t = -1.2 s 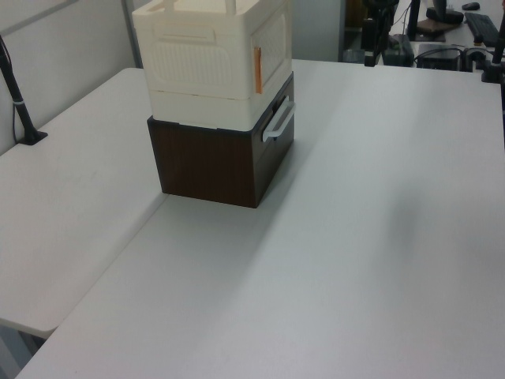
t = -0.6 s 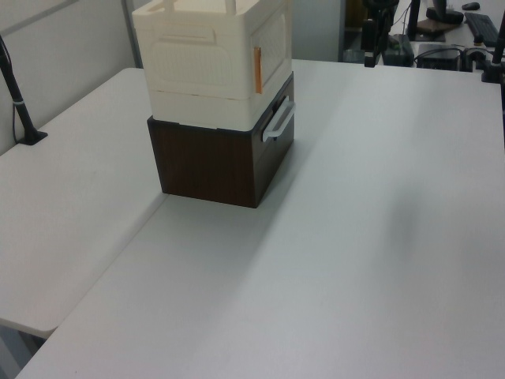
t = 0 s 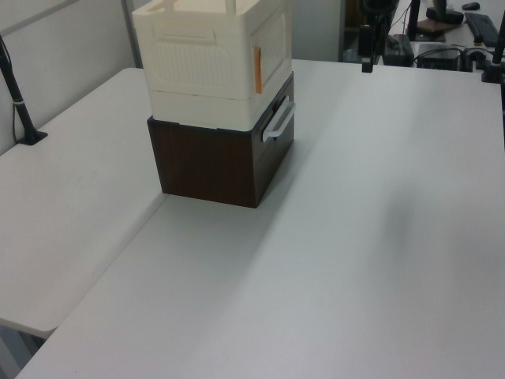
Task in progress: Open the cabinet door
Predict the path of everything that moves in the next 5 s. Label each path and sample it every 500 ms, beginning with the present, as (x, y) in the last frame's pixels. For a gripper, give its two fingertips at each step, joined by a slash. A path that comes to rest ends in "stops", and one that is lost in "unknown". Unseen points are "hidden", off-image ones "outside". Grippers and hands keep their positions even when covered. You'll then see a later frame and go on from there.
gripper: (379, 57)/(368, 73) (374, 66)/(363, 83) (357, 60)/(346, 76) (326, 49)/(315, 63) (298, 53)/(287, 66) (278, 56)/(270, 72) (266, 56)/(259, 72) (259, 64)/(253, 78) (260, 62)/(254, 75) (261, 56)/(255, 68) (260, 60)/(257, 65)

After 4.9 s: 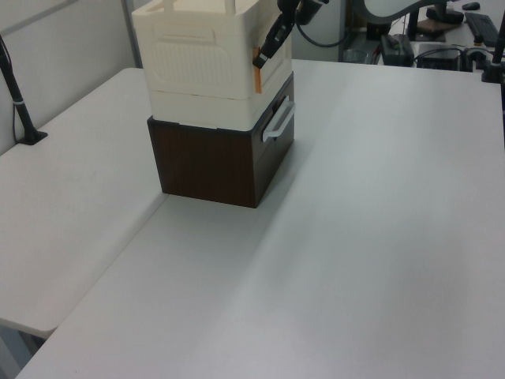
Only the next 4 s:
cream cabinet door with orange handle: (271, 51) (275, 52) (286, 52) (300, 51) (307, 51) (309, 50) (322, 44) (339, 34) (340, 31)
gripper: (260, 60)/(256, 66) (265, 64)/(263, 68) (297, 64)/(295, 70) (353, 47)/(346, 65) (350, 3)/(342, 20) (313, 21)/(303, 36) (336, 34)/(330, 51) (355, 27)/(352, 45) (362, 51)/(358, 70)

